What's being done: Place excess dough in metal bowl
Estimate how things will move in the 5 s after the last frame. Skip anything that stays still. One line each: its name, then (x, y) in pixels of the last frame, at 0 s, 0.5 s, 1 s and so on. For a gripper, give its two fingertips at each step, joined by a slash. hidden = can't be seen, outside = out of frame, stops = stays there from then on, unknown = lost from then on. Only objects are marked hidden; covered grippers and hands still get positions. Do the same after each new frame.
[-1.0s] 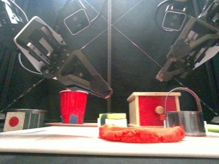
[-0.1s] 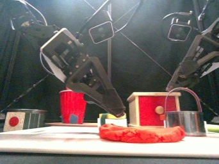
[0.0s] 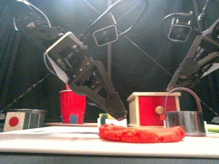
red dough ring: (142, 134) (142, 134) (142, 134) (137, 129) (110, 106) (79, 88) (53, 82) (39, 92) (36, 99) (36, 99) (30, 112)
left gripper: (125, 116)/(120, 120) (131, 129)/(123, 130) (132, 134)/(126, 134) (131, 124)/(125, 124) (111, 83)/(106, 85) (82, 70)/(78, 72) (57, 67)/(53, 69) (44, 78)/(41, 80) (41, 87)/(38, 88) (42, 85)/(37, 88) (41, 86)/(35, 96)
right gripper: (182, 77)/(168, 91) (183, 77)/(169, 91) (184, 77)/(169, 92) (184, 77)/(169, 92) (184, 78)/(169, 93) (184, 79)/(169, 94) (183, 81)/(169, 95) (183, 83)/(169, 97) (183, 85)/(170, 98) stops

